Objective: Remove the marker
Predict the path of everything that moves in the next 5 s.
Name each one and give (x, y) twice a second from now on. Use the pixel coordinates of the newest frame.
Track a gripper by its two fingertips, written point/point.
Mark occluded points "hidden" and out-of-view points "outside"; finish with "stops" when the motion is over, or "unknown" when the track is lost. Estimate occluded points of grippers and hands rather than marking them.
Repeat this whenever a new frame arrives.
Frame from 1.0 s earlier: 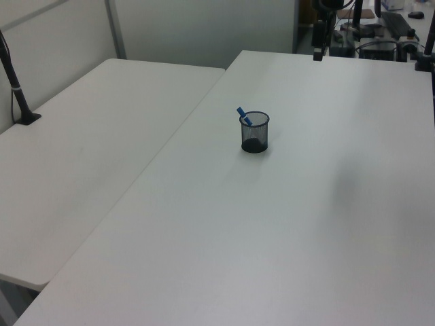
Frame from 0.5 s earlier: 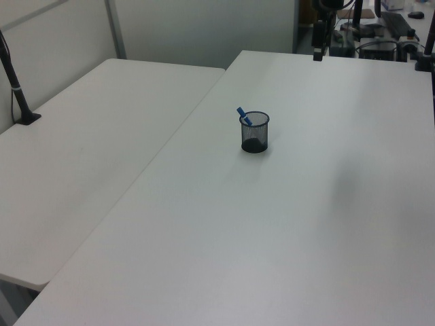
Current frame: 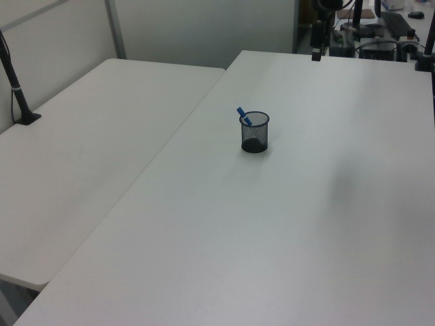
blue and white marker: (251, 126) (251, 126) (251, 126) (251, 126) (252, 125) (251, 110) (253, 98) (260, 122) (261, 157) (263, 171) (263, 177)
gripper: (325, 46)/(317, 60) (285, 57)/(275, 71) (252, 81)/(241, 94) (242, 104)/(235, 116) (239, 114)/(237, 118) (236, 98)/(235, 101) (239, 70)/(237, 73) (239, 105)/(237, 108) (240, 145)/(239, 149) (245, 159)/(242, 166) (247, 138)/(240, 154)

